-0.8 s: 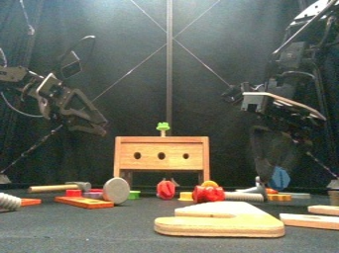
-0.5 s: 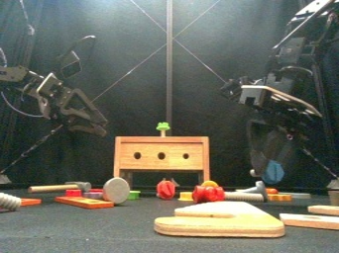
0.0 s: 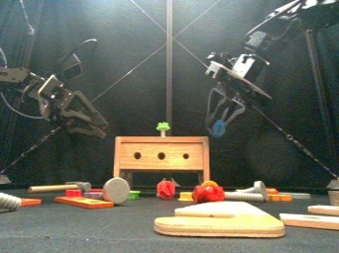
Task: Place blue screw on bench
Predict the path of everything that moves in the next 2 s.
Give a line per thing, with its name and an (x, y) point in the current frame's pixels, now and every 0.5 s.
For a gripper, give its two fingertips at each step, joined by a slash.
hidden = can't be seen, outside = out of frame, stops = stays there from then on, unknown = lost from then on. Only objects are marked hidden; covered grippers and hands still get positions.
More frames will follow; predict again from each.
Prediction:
blue screw: (217, 129) (188, 132) (175, 133) stops
left gripper: (108, 125)/(105, 138) (105, 129)/(102, 142) (101, 135)/(97, 147) stops
right gripper: (208, 130)/(220, 132) (179, 133)/(190, 134) (167, 133)/(179, 135) (168, 134)/(180, 135) (164, 132)/(185, 137)

